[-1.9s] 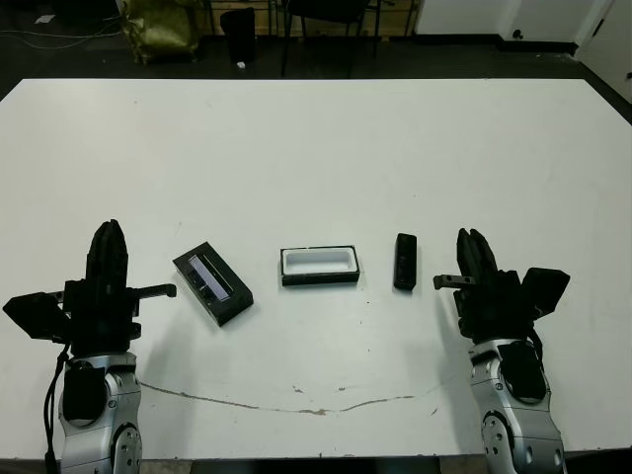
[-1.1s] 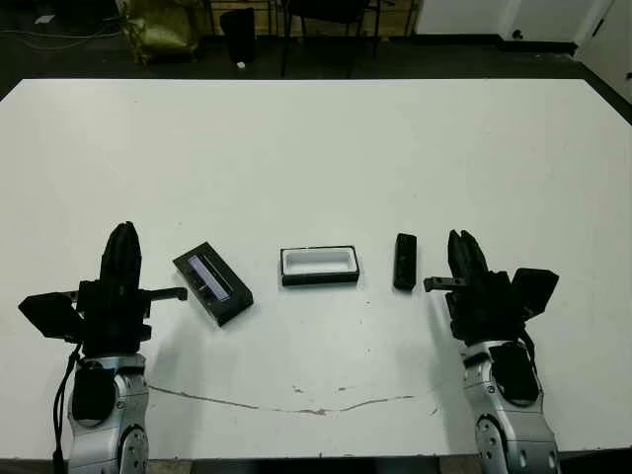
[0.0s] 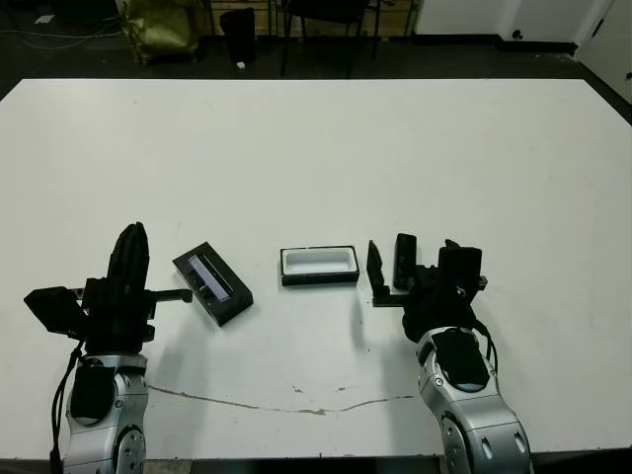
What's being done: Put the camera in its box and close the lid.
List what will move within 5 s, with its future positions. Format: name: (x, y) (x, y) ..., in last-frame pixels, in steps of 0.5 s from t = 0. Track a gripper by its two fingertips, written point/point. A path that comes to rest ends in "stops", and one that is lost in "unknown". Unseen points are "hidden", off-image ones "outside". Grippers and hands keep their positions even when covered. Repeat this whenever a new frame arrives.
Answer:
small black camera: (405, 262) (405, 262) (405, 262) (405, 262) (405, 262) (405, 262) (406, 262) (416, 260) (419, 259) (430, 231) (453, 153)
right gripper: (371, 240)/(447, 239) (372, 247)/(448, 246) (370, 252)/(445, 249) (364, 256)/(438, 252) (370, 265)/(441, 260) (378, 269)/(448, 264) (383, 265)/(452, 262) (401, 267)/(440, 264) (407, 268)/(433, 266) (419, 247)/(446, 242) (449, 177)/(477, 161)

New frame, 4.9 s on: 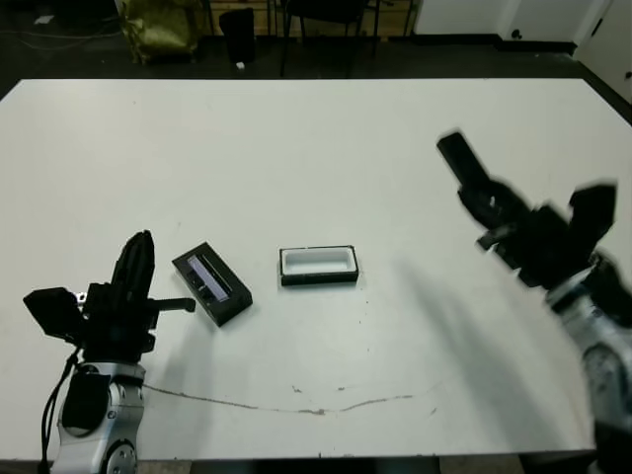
small black camera: (468, 167) (410, 117) (362, 163) (350, 196) (340, 219) (325, 230) (320, 238) (322, 247) (320, 253) (316, 255) (318, 258)
right gripper: (460, 190)/(490, 179) (420, 142)/(440, 111) (378, 178)/(385, 148) (365, 211)/(371, 181) (357, 233)/(360, 204) (345, 241)/(345, 212) (341, 247)/(338, 219) (341, 255)/(337, 228) (337, 260)/(334, 233) (334, 262)/(330, 235) (333, 269)/(319, 243)

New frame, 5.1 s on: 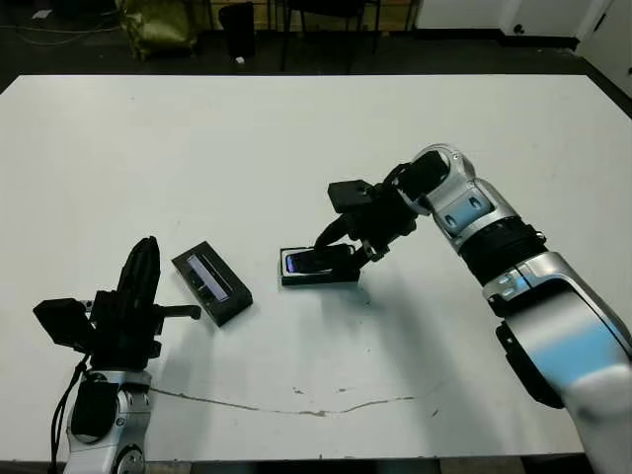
left gripper: (144, 239)/(153, 237) (144, 241)/(153, 239) (143, 242)/(152, 240) (140, 189)/(150, 190) (177, 179)/(184, 186) (213, 201)/(199, 239) (228, 218)/(187, 262) (239, 231)/(181, 279) (241, 243)/(180, 289) (240, 250)/(179, 296) (237, 253)/(176, 296)
right gripper: (333, 273)/(314, 247) (328, 286)/(306, 227) (321, 213)/(331, 140) (394, 232)/(418, 210) (424, 253)/(433, 251) (426, 244)/(434, 242) (428, 249)/(437, 247) (434, 255)/(442, 253) (438, 260)/(447, 258) stops

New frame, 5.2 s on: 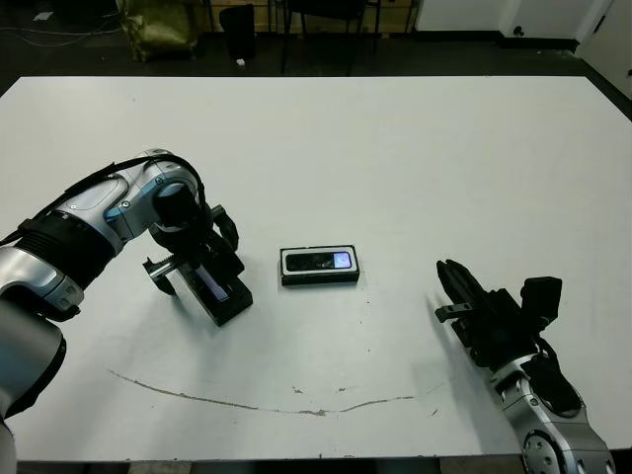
black printed box lid: (213, 283) (213, 283) (214, 283) (219, 283) (229, 282) (210, 279) (204, 267) (217, 236) (244, 218) (269, 232) (277, 238)
left gripper: (235, 253)/(174, 294) (230, 251)/(170, 291) (218, 248)/(163, 287) (217, 252)/(180, 283) (214, 254)/(194, 282) (190, 252)/(170, 282) (178, 248)/(162, 280) (188, 232)/(182, 264) (210, 224)/(212, 256) (232, 235)/(233, 269) (240, 239)/(241, 273)
right gripper: (438, 262)/(447, 260) (438, 263)/(447, 261) (437, 263)/(446, 261) (433, 265)/(442, 264) (433, 266)/(442, 264) (432, 267)/(441, 265) (427, 270)/(436, 268) (423, 272)/(432, 270) (423, 270)/(432, 268) (434, 252)/(443, 251) (450, 225)/(460, 224)

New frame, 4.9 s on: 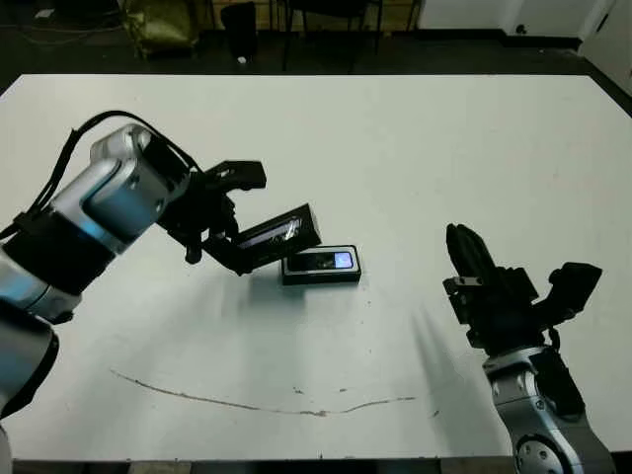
black printed box lid: (276, 238) (278, 236) (287, 247) (283, 242) (289, 245) (294, 252) (295, 254) (300, 255) (306, 256) (314, 257) (318, 258)
left gripper: (239, 239)/(241, 274) (242, 237)/(243, 272) (251, 246)/(251, 280) (251, 240)/(251, 274) (257, 243)/(257, 276) (262, 250)/(261, 284) (263, 251)/(261, 285) (268, 251)/(265, 285) (275, 251)/(271, 284) (282, 250)/(278, 284) (287, 250)/(283, 283)
right gripper: (450, 225)/(460, 224) (450, 226)/(460, 225) (447, 227)/(457, 227) (442, 230)/(453, 230) (442, 232)/(453, 232) (442, 234)/(453, 233) (445, 235)/(456, 235) (447, 238)/(457, 238) stops

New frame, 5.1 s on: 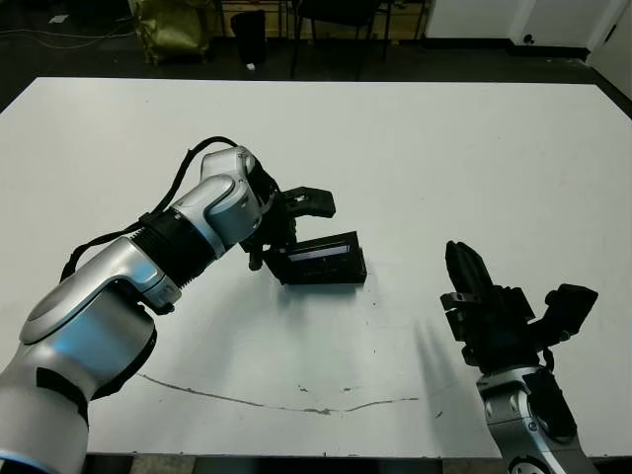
left gripper: (288, 250)/(283, 283) (313, 240)/(302, 291) (330, 237)/(315, 298) (347, 234)/(327, 304) (354, 234)/(336, 305) (364, 235)/(346, 307) (389, 246)/(368, 318) (409, 250)/(394, 323) (376, 208)/(394, 268) (316, 157)/(368, 186) (318, 209)/(331, 213)
right gripper: (449, 242)/(460, 242) (452, 243)/(462, 243) (449, 244)/(459, 244) (446, 245)/(457, 245) (444, 245)/(454, 245) (442, 247)/(452, 246) (441, 247)/(451, 247) (468, 232)/(479, 231) (486, 221)/(497, 220) (475, 229)/(485, 228) (463, 236)/(472, 235)

